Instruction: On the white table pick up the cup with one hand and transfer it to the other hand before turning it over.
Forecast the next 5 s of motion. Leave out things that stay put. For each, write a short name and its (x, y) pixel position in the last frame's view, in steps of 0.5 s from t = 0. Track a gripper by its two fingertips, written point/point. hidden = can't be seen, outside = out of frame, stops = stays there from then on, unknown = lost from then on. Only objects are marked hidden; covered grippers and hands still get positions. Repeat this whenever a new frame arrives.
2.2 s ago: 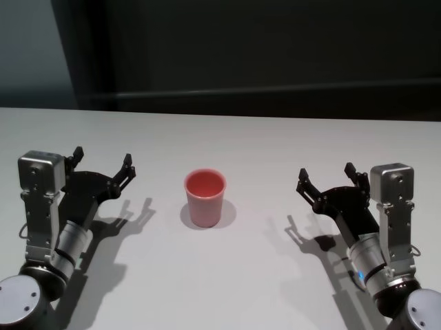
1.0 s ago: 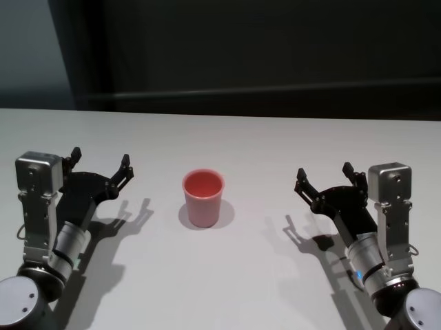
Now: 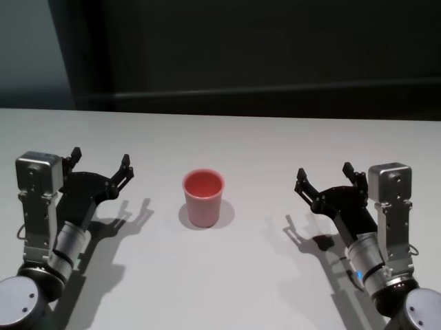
robot's left gripper: (81, 151)/(125, 157) (81, 151)/(125, 157) (81, 151)/(125, 157) (81, 151)/(125, 157) (80, 146)/(125, 155) (75, 124)/(120, 143) (84, 101)/(124, 135) (127, 96)/(151, 143) (168, 121)/(172, 171) (188, 149)/(177, 195) (198, 167)/(178, 208)

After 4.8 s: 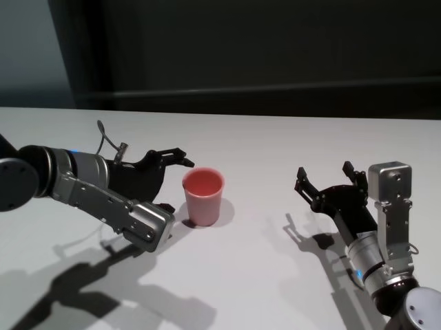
pink plastic cup: (205, 197) (205, 197) (205, 197) (205, 197) (205, 197) (207, 199) (213, 194) (215, 157) (217, 120) (216, 83) (235, 71)
robot's left gripper: (194, 162)/(177, 204) (205, 172)/(182, 210) (213, 175)/(188, 212) (212, 179)/(187, 215) (211, 187)/(190, 218) (210, 198)/(197, 217) (213, 206)/(209, 213) (219, 194)/(219, 197) (225, 141)/(225, 145) (225, 92)/(227, 96) (244, 84)/(246, 87)

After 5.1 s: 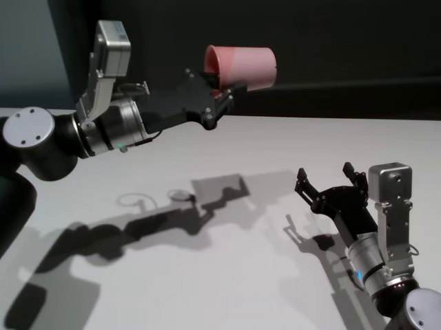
pink plastic cup: (239, 69) (267, 72) stops
robot's left gripper: (249, 84)/(250, 87) (270, 87)/(271, 90) (276, 89)/(277, 92) stops
robot's right gripper: (303, 169)/(346, 165) (303, 169)/(346, 165) (303, 169)/(346, 165) (299, 166)/(342, 161) (294, 153)/(338, 145) (306, 133)/(347, 131) (328, 109)/(354, 119) (340, 92)/(351, 109) (335, 81)/(339, 99) (332, 69)/(331, 87) (330, 60)/(323, 79)

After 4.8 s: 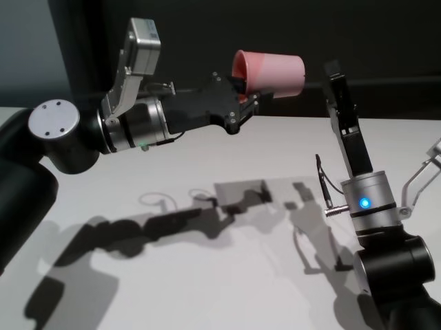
robot's right gripper: (331, 63)/(326, 81) (326, 59)/(316, 79) (320, 59)/(306, 78) (313, 60)/(299, 78) (304, 61)/(289, 79) (296, 62)/(281, 80) (294, 61)/(280, 79) (291, 62)/(280, 77) stops

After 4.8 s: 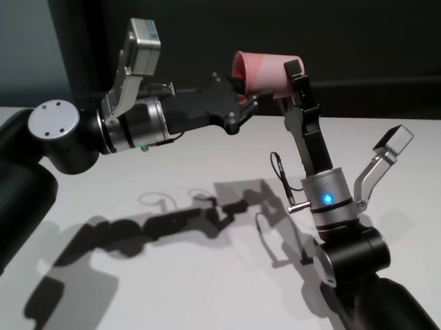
pink plastic cup: (267, 76) (266, 78) (267, 80) (268, 80) (268, 80) (267, 80) (266, 80) (266, 80) (266, 80) (266, 80) (246, 81)
robot's left gripper: (275, 88)/(277, 93) (274, 84)/(280, 99) (258, 83)/(270, 111) (219, 85)/(240, 120) (161, 87)/(194, 114) (103, 93)/(144, 109) (90, 111)/(134, 120) (105, 120)/(148, 129) (113, 125)/(156, 134) stops
robot's right gripper: (290, 63)/(280, 77) (290, 63)/(280, 77) (290, 63)/(280, 77) (290, 63)/(280, 77) (290, 63)/(280, 77) (290, 63)/(280, 77) (290, 63)/(280, 77) (290, 63)/(280, 77) (290, 63)/(280, 77) (285, 64)/(277, 77) (255, 64)/(260, 75)

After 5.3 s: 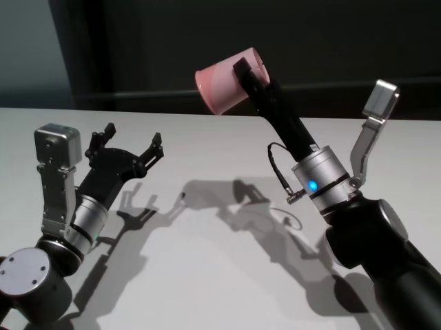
pink plastic cup: (231, 81) (238, 107) (241, 135) (235, 154) (225, 168) (219, 176) (218, 182) (220, 183) stops
robot's right gripper: (240, 66)/(256, 72) (229, 87)/(256, 85) (225, 121)/(254, 112) (218, 142)/(245, 130) (210, 155)/(236, 143) (203, 164)/(230, 151) (202, 169)/(230, 156) (201, 163)/(234, 148) (216, 138)/(253, 125) (260, 129)/(300, 118) (295, 133)/(338, 124)

